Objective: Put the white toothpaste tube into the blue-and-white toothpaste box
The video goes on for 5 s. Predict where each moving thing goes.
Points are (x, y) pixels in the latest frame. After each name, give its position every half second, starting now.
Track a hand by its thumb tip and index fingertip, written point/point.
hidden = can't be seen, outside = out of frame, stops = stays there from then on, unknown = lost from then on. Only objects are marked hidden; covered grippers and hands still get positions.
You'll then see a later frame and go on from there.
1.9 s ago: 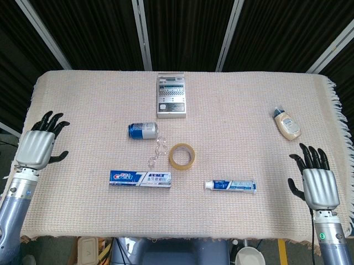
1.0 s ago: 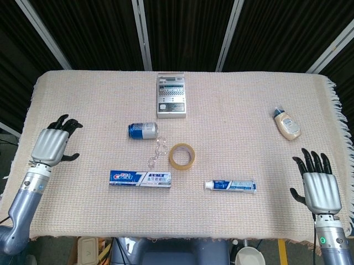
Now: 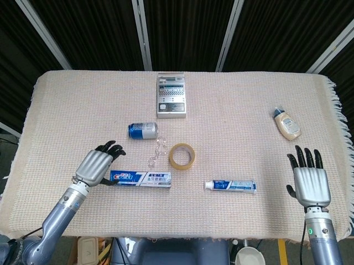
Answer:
blue-and-white toothpaste box: (140, 179) (140, 179) (140, 179) (140, 178) (141, 176) (141, 171) (141, 162) (137, 150) (138, 147) (137, 144) (136, 143)
left robot hand: (117, 181)/(125, 154) (123, 188)/(131, 162) (124, 189)/(133, 164) (127, 188)/(137, 167) (128, 183)/(136, 166) (128, 177)/(134, 163) (128, 169)/(134, 155) (122, 157)/(129, 142) (124, 156)/(130, 139) (123, 152)/(130, 136) (122, 152)/(129, 135)
right robot hand: (288, 186)/(288, 155) (287, 187)/(287, 156) (287, 187)/(287, 157) (291, 188)/(291, 157) (296, 187)/(298, 157) (294, 189)/(295, 158) (278, 191)/(276, 161) (251, 193)/(247, 165) (247, 197)/(242, 170) (245, 198)/(241, 174) (245, 197)/(242, 175)

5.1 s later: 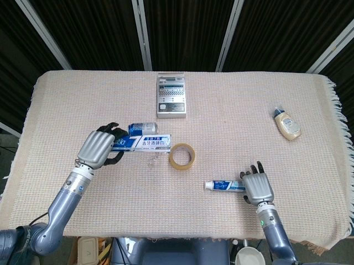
blue-and-white toothpaste box: (136, 143) (135, 143) (134, 143) (134, 143) (136, 144) (141, 147) (145, 149) (146, 150) (150, 152) (151, 154) (156, 157)
white-and-blue toothpaste tube: (230, 186) (230, 186) (229, 186) (229, 183) (228, 177) (226, 168) (228, 160) (222, 163) (218, 164) (214, 166) (206, 168)
left robot hand: (122, 152)/(128, 135) (121, 152)/(128, 135) (121, 151)/(127, 135) (123, 151)/(128, 135) (125, 153)/(130, 137) (131, 155)/(136, 139) (137, 157)/(141, 142) (139, 158)/(143, 144) (142, 160)/(146, 145) (144, 161)/(149, 147) (147, 163)/(153, 149)
right robot hand: (245, 197)/(242, 175) (245, 196)/(242, 176) (244, 195)/(241, 179) (243, 192)/(242, 177) (242, 187)/(243, 174) (242, 180)/(244, 166) (245, 173)/(246, 159) (239, 175)/(240, 161) (235, 176)/(236, 162) (230, 178)/(231, 164) (225, 180)/(224, 166)

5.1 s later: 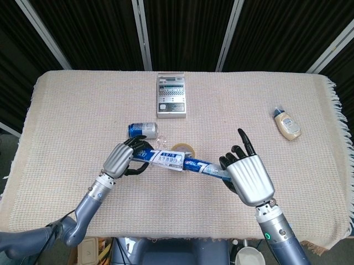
blue-and-white toothpaste box: (157, 157) (163, 160) (167, 162) (164, 159) (164, 158) (160, 158) (156, 161) (163, 173) (167, 178) (167, 180) (165, 182)
white-and-blue toothpaste tube: (205, 168) (194, 170) (186, 169) (184, 167) hidden hidden hidden hidden hidden hidden hidden
left robot hand: (148, 163)/(153, 150) (152, 164)/(158, 152) (156, 166)/(162, 152) (155, 165)/(159, 150) (154, 164)/(158, 150) (150, 164)/(154, 149) (145, 166)/(149, 152) (151, 176)/(155, 162) (154, 181)/(159, 167) (152, 182)/(159, 167) (145, 179)/(153, 161)
right robot hand: (224, 181)/(223, 167) (214, 183)/(212, 169) (206, 183)/(203, 166) (206, 180)/(200, 158) (211, 175)/(198, 142) (236, 166)/(225, 130) (263, 168)/(259, 140) (270, 172)/(265, 143) (270, 172)/(266, 146) (270, 173)/(265, 147) (273, 173)/(269, 147)

